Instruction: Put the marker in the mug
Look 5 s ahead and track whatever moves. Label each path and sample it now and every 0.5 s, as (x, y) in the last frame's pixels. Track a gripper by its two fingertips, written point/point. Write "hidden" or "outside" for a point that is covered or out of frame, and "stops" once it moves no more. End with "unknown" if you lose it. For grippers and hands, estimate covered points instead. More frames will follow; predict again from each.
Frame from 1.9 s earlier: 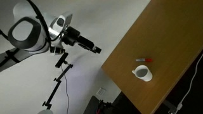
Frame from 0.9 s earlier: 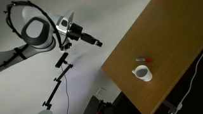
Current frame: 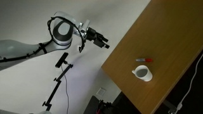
gripper: (109, 47)/(108, 41) (110, 48)/(109, 42) (116, 53)/(115, 45) (120, 60)/(121, 51) (124, 63)/(126, 54) (131, 63)/(133, 54) (136, 62)/(137, 53) (139, 61)/(141, 52) (141, 61)/(143, 52) (143, 61)/(145, 52) (145, 58)/(146, 54)

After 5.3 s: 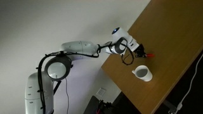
gray marker with red cap: (146, 55) (142, 53) (137, 51) (135, 52) (135, 54) (134, 56) (134, 59) (133, 61) (134, 64) (136, 66) (138, 69)
gripper: (145, 57)/(146, 55) (141, 53)/(141, 51) (135, 52)/(136, 50) (135, 52)/(136, 50) (137, 53)/(138, 50) (139, 57)/(141, 54) (128, 62)/(131, 60) (131, 63)/(133, 61) (135, 66)/(137, 64) (137, 68)/(139, 66) (138, 70)/(141, 68)

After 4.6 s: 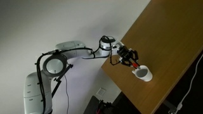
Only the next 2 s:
gray marker with red cap: (136, 66) (138, 70) (142, 73) (146, 75) (146, 75)
gripper: (137, 68)/(139, 66) (138, 71)/(141, 68) (132, 71)/(142, 64) (128, 63)/(139, 54) (127, 48)/(135, 38)

